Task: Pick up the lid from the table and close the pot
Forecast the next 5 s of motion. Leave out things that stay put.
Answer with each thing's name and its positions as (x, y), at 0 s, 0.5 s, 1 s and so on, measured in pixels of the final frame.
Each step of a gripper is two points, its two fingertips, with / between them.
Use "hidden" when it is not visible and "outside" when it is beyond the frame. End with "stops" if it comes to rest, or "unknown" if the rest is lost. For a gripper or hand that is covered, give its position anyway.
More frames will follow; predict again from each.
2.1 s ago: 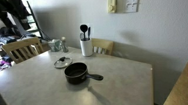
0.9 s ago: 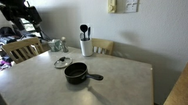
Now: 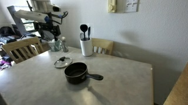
robot gripper: (43, 39)/(56, 41) (51, 42)/(62, 44) (54, 43)/(64, 46) (54, 48)/(61, 51) (55, 53)/(61, 56) (58, 55)/(64, 59) (59, 56)/(64, 59) (60, 58)/(65, 61) (62, 57)/(66, 60) (63, 59)/(65, 60) (62, 58)/(64, 60)

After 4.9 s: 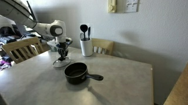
glass lid with black knob: (62, 62) (62, 58) (64, 55) (68, 54) (75, 58) (78, 64) (74, 64) (75, 64) (76, 66) (75, 67) (74, 68)
robot gripper: (62, 58)/(64, 60) (62, 55)/(65, 56) (63, 51)/(66, 52) (66, 50)/(69, 50) (73, 54)/(77, 54) (76, 59)/(81, 59) (72, 59)/(78, 59) (72, 59)/(77, 59) (73, 62)/(78, 61) (72, 64)/(78, 63) (72, 64)/(77, 64)

